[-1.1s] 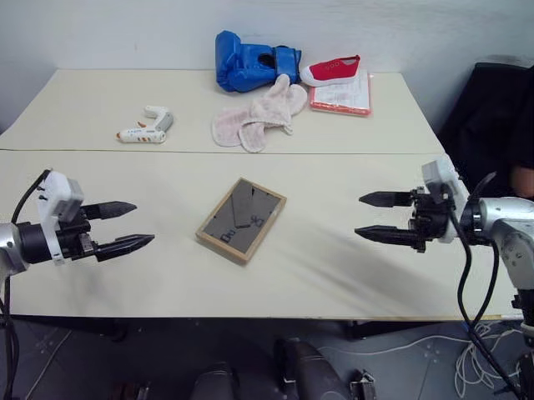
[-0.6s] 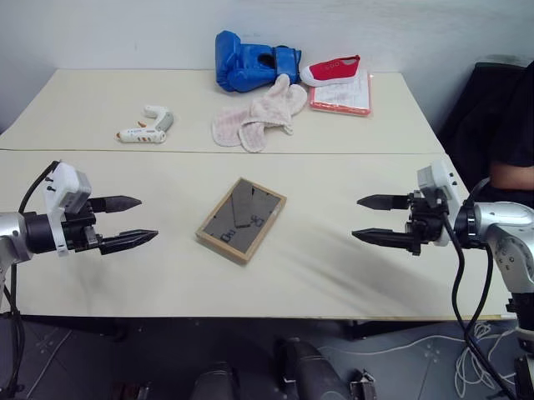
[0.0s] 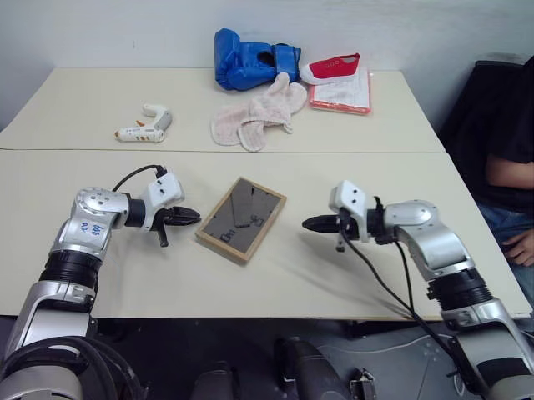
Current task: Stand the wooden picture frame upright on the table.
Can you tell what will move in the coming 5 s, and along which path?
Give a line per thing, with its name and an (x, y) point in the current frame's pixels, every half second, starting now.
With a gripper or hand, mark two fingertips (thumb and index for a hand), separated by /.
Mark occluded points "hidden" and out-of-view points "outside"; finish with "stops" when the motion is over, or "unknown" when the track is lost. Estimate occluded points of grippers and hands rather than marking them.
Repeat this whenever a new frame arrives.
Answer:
wooden picture frame: (241, 220) (256, 225) (255, 225) (260, 223) (259, 217) (255, 205) (261, 200) (257, 196) (257, 195) (259, 194) (255, 181)
left gripper: (199, 215)/(201, 219) (219, 247)/(219, 249) (217, 243)/(218, 245) (246, 242)/(250, 238) (257, 240)/(262, 238) (251, 232)/(254, 228) (256, 227)/(260, 225) (251, 223)/(254, 221) (251, 224)/(254, 221) (242, 221)/(248, 222) (195, 199)/(212, 213)
right gripper: (302, 223)/(302, 225) (289, 212)/(289, 215) (295, 227)/(295, 228) (285, 225)/(285, 227) (288, 218)/(287, 225) (300, 190)/(293, 216) (271, 179)/(259, 214) (294, 183)/(287, 218) (298, 165)/(301, 192) (272, 173)/(274, 181) (267, 182)/(267, 189)
human hand: (503, 243)/(506, 256) (504, 246)/(507, 258) (500, 242)/(503, 255) (508, 250)/(511, 262) (501, 242)/(504, 254) (502, 242)/(506, 254) (503, 242)/(506, 254) (506, 241)/(509, 254) (502, 234)/(505, 247) (495, 235)/(499, 247) (496, 238)/(499, 250)

